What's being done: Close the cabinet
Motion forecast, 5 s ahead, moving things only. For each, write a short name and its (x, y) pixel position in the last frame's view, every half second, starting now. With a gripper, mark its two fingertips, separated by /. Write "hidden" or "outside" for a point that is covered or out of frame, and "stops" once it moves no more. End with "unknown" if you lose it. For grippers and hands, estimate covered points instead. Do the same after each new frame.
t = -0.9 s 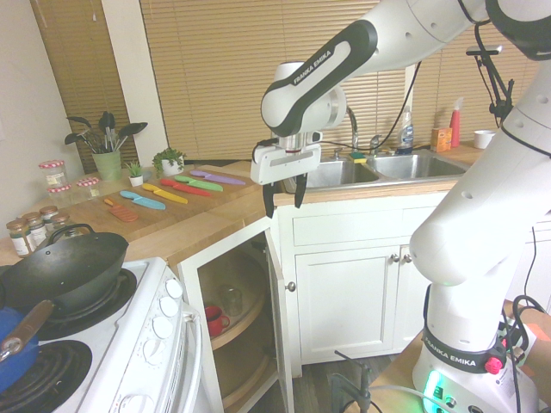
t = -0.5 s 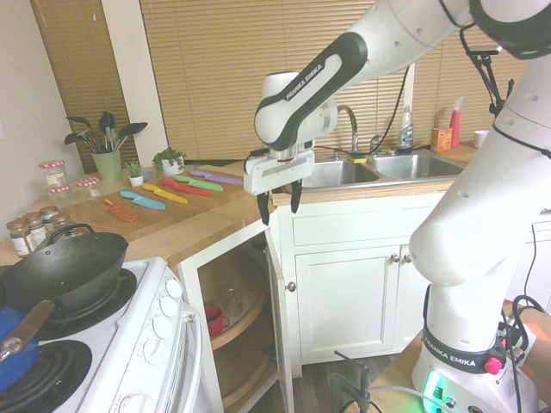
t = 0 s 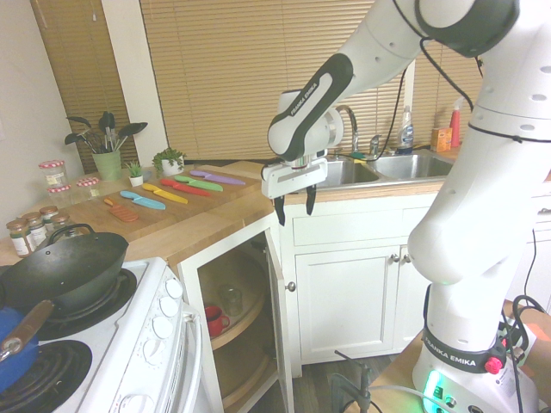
white cabinet door: (280, 330) (280, 330) (280, 330) (280, 330) (280, 330) (280, 330) (280, 330) (280, 330) (278, 330) (266, 329) (252, 325)
robot gripper: (282, 225)/(309, 215) (293, 240)/(318, 231) (289, 259)/(313, 251) (287, 270)/(309, 261) (288, 273)/(305, 265) (292, 269)/(301, 264) (293, 266)/(297, 265) (291, 264)/(293, 263) (282, 263)/(284, 261) (265, 264)/(268, 262) (247, 259)/(250, 258)

